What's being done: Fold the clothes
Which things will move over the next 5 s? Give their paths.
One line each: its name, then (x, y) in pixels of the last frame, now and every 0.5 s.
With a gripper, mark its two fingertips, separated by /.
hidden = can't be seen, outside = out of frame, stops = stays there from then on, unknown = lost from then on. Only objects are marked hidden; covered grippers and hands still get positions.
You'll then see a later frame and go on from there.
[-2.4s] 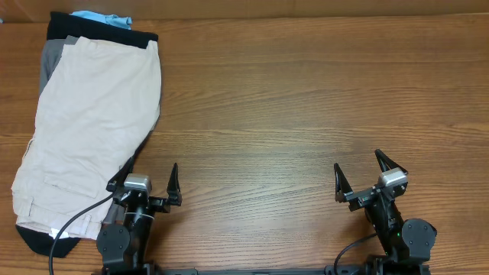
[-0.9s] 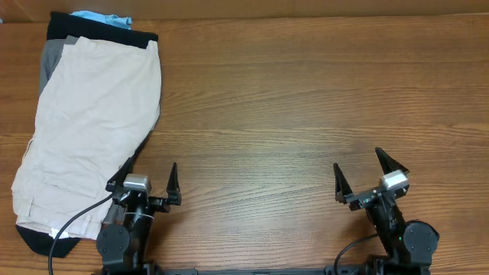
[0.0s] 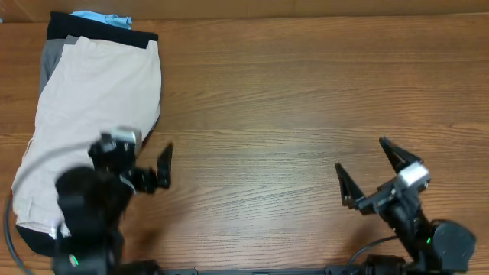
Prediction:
beige shorts: (89, 134) (89, 134) (89, 134) (89, 134) (89, 134) (89, 134) (106, 128) (127, 120) (178, 107) (286, 119) (294, 115)
robot's left gripper: (126, 136)/(170, 145) (117, 67)/(158, 78) (60, 64)/(99, 66) (24, 121)/(57, 115) (32, 120)/(45, 117) (36, 123)/(57, 118) (52, 116)/(52, 116) (119, 75)/(119, 75) (215, 61)/(215, 61) (292, 87)/(305, 100) (258, 60)/(289, 82)
robot's right gripper: (338, 163)/(379, 139) (328, 119)/(359, 104) (312, 124)/(330, 115) (312, 123)/(330, 114) (312, 122)/(330, 113) (312, 121)/(331, 111) (313, 115)/(332, 105) (343, 103)/(358, 103) (386, 97)/(415, 108) (414, 97)/(445, 115) (429, 85)/(458, 100)

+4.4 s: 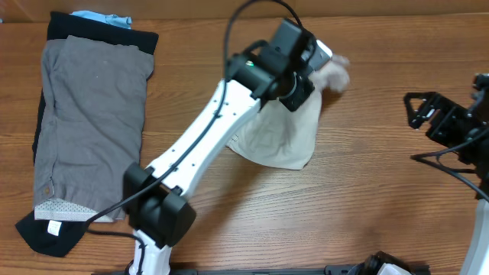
beige shorts: (285, 119) (293, 115) (298, 113) (298, 113) (298, 113) (298, 113) (288, 84) (277, 53) (271, 82) (274, 107) (275, 113)
robot's left gripper: (295, 83)/(302, 90) (266, 67)/(296, 90) (253, 55)/(280, 73) (262, 73)/(284, 88) (267, 76)/(286, 91) (273, 82)/(278, 86) (277, 52)/(277, 53) outside (272, 22)/(273, 23) (281, 54)/(281, 55) (280, 59)/(281, 59)
robot's right gripper: (407, 97)/(439, 113) (430, 85)/(459, 100) (424, 87)/(448, 104) (423, 88)/(446, 106) (423, 88)/(446, 105) (423, 88)/(446, 105) (424, 86)/(448, 103) (402, 86)/(427, 98) (338, 83)/(366, 77) (310, 82)/(337, 70) (294, 81)/(319, 55)

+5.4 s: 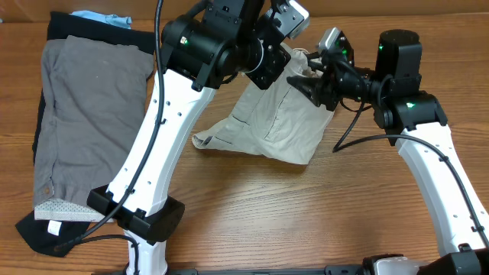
beige shorts: (275, 113) (285, 110) (306, 108) (313, 112) (314, 112) (315, 112) (317, 91) (316, 78) (304, 111) (289, 119) (285, 112)
robot's left gripper: (280, 59)/(281, 59) (257, 41)/(291, 70) (204, 66)/(240, 85) (210, 127)/(239, 137) (206, 145)/(233, 151) (229, 143)/(229, 143) (203, 42)/(203, 42) (147, 2)/(147, 3) (106, 61)/(106, 61) (164, 55)/(164, 55) (140, 10)/(179, 12)
robot's right gripper: (289, 79)/(299, 62) (302, 71)/(303, 71) (358, 83)/(359, 82) (359, 84)/(360, 84) (360, 85)/(361, 85) (360, 85)/(361, 84) (373, 84)/(373, 83) (437, 58)/(438, 58) (439, 91)/(441, 91) (384, 69)/(384, 69) (374, 17)/(407, 21)

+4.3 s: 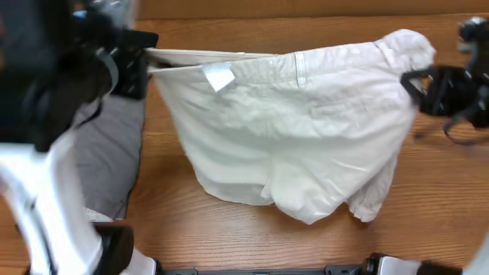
beige shorts: (290, 122) (286, 115) (282, 108) (281, 107) (281, 107) (281, 107) (281, 107) (278, 110) (271, 118) (269, 121) (269, 121)
robot's left gripper: (145, 59)/(145, 59) (161, 13)/(181, 15) (129, 13)/(173, 15) (115, 50)/(165, 55) (143, 106)/(184, 106) (161, 140)/(196, 140) (170, 153)/(197, 154) (184, 172)/(184, 172) (157, 198)/(190, 187) (155, 140)/(189, 129) (153, 108)/(187, 99)
robot's right gripper: (405, 79)/(405, 79) (372, 26)/(391, 28) (374, 38)/(408, 48) (371, 82)/(403, 93) (387, 107)/(429, 124) (369, 127)/(406, 144) (368, 124)/(405, 141) (368, 123)/(405, 140) (366, 125)/(401, 143) (357, 149)/(386, 165) (361, 172)/(362, 173)

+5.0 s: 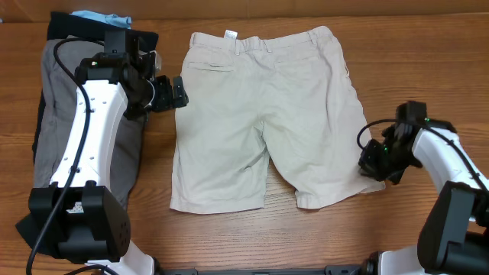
beige shorts: (269, 121) (269, 121) (270, 121) (278, 123) (289, 126) (296, 128) (295, 129) (281, 136) (249, 143) stops
robot's left gripper: (153, 108)/(187, 99) (152, 98)/(187, 91) (160, 83)/(193, 79) (164, 72)/(197, 70) (195, 56)/(226, 58) (193, 50)/(221, 54) (205, 74)/(215, 76) (179, 105)/(183, 105) (144, 130)/(160, 128) (128, 73)/(161, 68) (135, 32)/(174, 29)
robot's right gripper: (361, 172)/(362, 173) (373, 172)/(375, 175) (371, 165)/(375, 171) (404, 164)/(406, 171) (440, 133)/(451, 158) (401, 101)/(419, 120) (369, 99)/(389, 114) (355, 102)/(376, 115) (325, 132)/(345, 143) (317, 159)/(337, 169) (326, 152)/(345, 163)

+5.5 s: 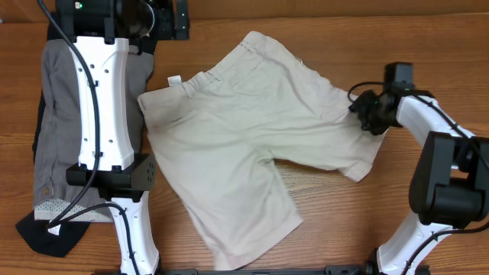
beige shorts: (251, 140) (280, 133) (303, 128) (305, 129) (305, 129) (303, 128) (302, 128) (266, 120) (241, 115) stops
robot's left gripper: (147, 26)/(190, 24) (158, 12)/(200, 13) (164, 20)/(204, 24) (194, 55)/(226, 65) (212, 74)/(238, 86) (226, 77)/(245, 88) (238, 87)/(238, 87) (178, 98)/(181, 97) (147, 113)/(167, 104) (118, 53)/(158, 44) (95, 79)/(145, 68)
robot's right gripper: (353, 112)/(365, 126) (376, 86)/(387, 98) (393, 85)/(408, 98) (396, 90)/(419, 110) (393, 59)/(420, 81) (366, 57)/(390, 73) (366, 55)/(391, 73) (364, 60)/(389, 78) (357, 70)/(382, 88) (385, 48)/(415, 71) (403, 110)/(440, 136)

